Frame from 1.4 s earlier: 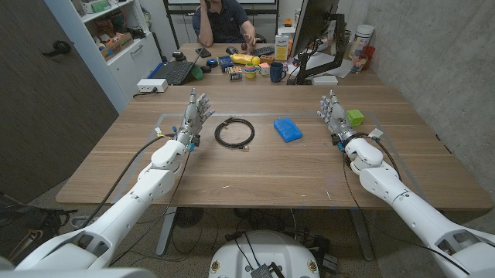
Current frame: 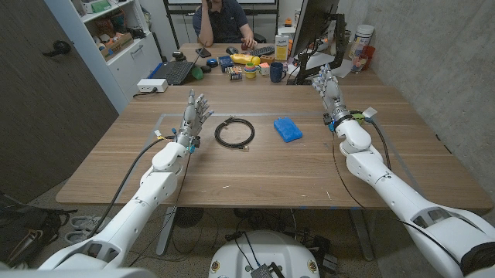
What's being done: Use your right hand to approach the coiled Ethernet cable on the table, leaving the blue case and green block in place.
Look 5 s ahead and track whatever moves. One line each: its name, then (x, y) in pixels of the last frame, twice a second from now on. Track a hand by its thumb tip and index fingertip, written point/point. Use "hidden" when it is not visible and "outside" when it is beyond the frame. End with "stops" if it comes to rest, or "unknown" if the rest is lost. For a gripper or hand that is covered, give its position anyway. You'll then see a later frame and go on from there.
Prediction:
right robot hand: (322, 68)/(327, 64) (309, 54)/(314, 48) (296, 40)/(301, 31) (275, 44)/(279, 32) (251, 52)/(255, 37) (238, 68)/(239, 52) (227, 87)/(226, 70) (224, 103)/(221, 88) (223, 119)/(219, 106) (222, 130)/(217, 118) (222, 132)/(217, 120)

